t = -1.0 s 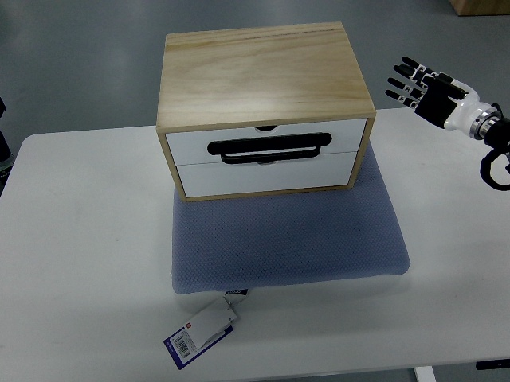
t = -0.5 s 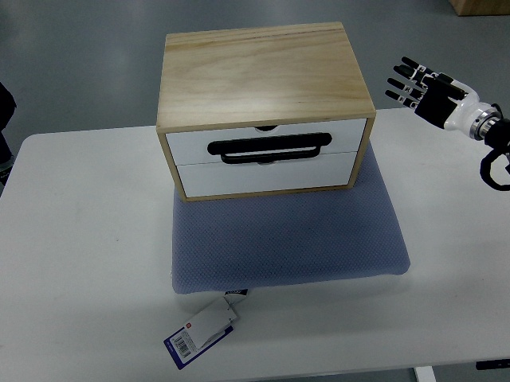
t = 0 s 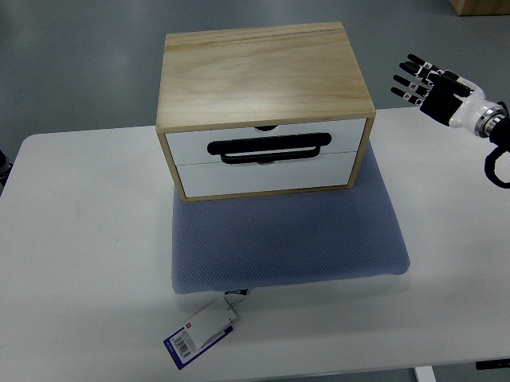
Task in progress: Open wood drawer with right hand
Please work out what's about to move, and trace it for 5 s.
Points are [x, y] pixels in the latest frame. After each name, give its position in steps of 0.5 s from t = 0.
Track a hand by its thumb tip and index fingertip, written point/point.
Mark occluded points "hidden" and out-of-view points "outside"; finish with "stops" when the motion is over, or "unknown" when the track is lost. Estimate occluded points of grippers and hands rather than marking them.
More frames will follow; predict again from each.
black and white robot hand: [429, 76]/[408, 56] [469, 59]/[448, 36] [505, 35]/[487, 11] [480, 21]/[465, 2] [372, 86]/[337, 19] [289, 156]/[242, 83] [294, 181]/[246, 118] [298, 201]/[246, 142] [302, 200]/[253, 144] [305, 202]/[258, 147] [307, 212]/[259, 157]

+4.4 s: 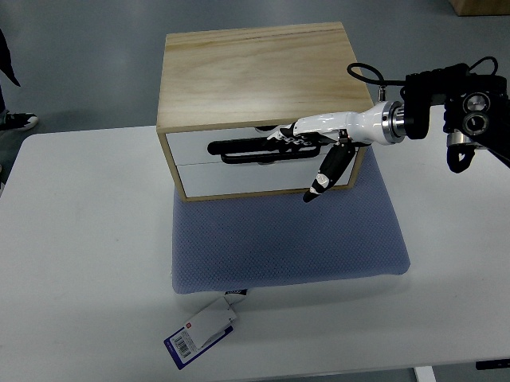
white-front wooden drawer with black handle: [267, 142] [268, 146] [270, 150] [274, 154] [275, 156] [272, 158] [274, 161] stops
black and white robot hand: [304, 201]/[258, 146] [307, 210]/[259, 155] [309, 219]/[259, 165] [319, 226]/[270, 173] [323, 228]/[275, 175] [323, 235]/[273, 181] [329, 242]/[276, 188] [333, 218]/[282, 162] [355, 114]/[318, 56] [398, 30]/[377, 6] [435, 13]/[421, 4]

